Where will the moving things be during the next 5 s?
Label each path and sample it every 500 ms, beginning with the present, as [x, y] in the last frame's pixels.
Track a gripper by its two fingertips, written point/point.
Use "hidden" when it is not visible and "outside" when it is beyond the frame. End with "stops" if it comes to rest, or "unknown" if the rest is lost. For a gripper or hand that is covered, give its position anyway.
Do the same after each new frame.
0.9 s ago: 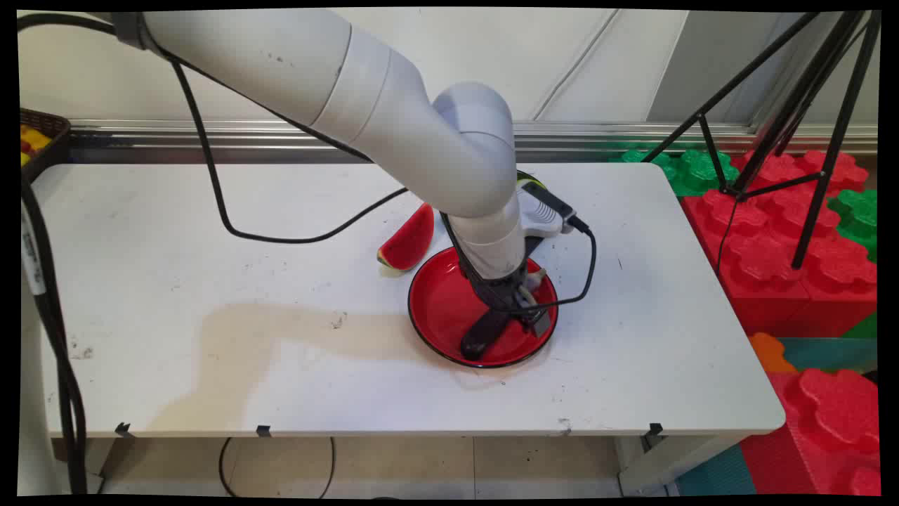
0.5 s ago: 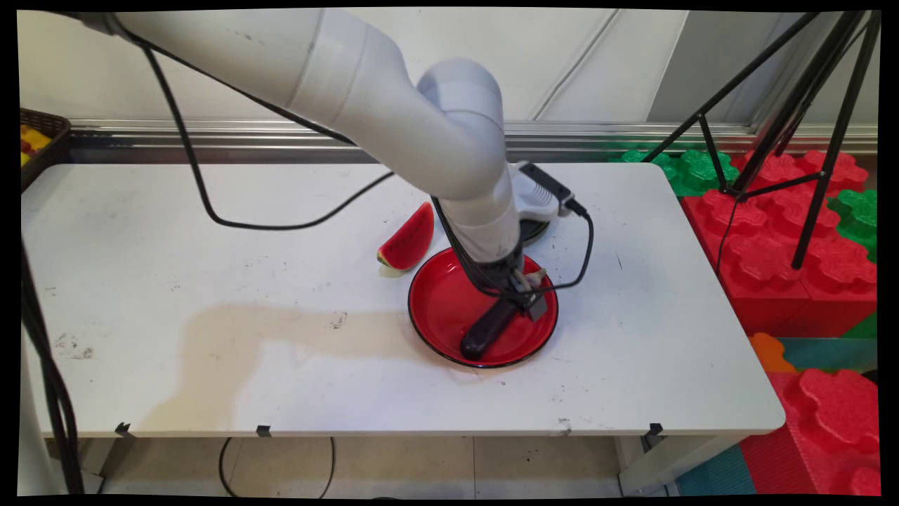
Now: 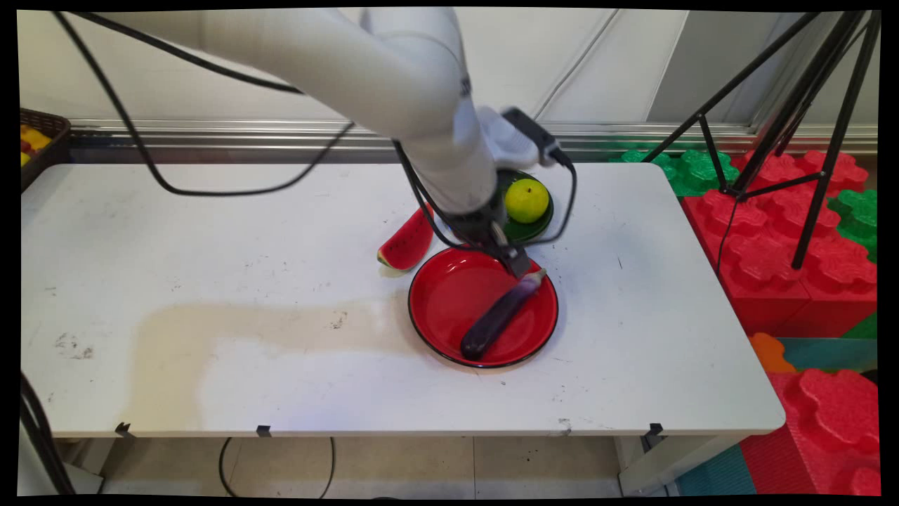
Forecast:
small orange fruit: hidden [478, 193] [478, 193] [478, 193] [478, 193] [478, 193] [475, 189] [472, 186] [462, 168] [437, 160] [405, 176]
robot gripper: [520, 275]/[485, 254] [503, 227]/[468, 208] [498, 199]/[465, 184] [497, 190]/[466, 176] [498, 194]/[469, 180] [496, 202]/[469, 186] [493, 197]/[467, 182] [489, 192]/[465, 177] [480, 173]/[455, 159] [456, 167]/[430, 152] [423, 186]/[397, 168]

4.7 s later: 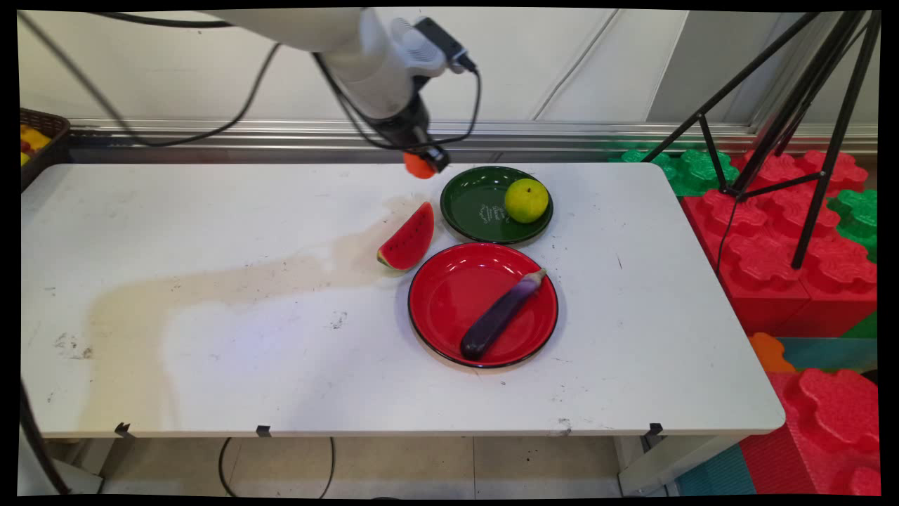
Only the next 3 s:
small orange fruit: [421, 160] [390, 189] [359, 219] [330, 245] [327, 238] [339, 236] [345, 240]
robot gripper: [441, 167]/[414, 152] [408, 202]/[382, 182] [375, 236]/[349, 212] [344, 268]/[319, 240] [341, 257]/[316, 231] [352, 255]/[329, 231] [356, 258]/[334, 234]

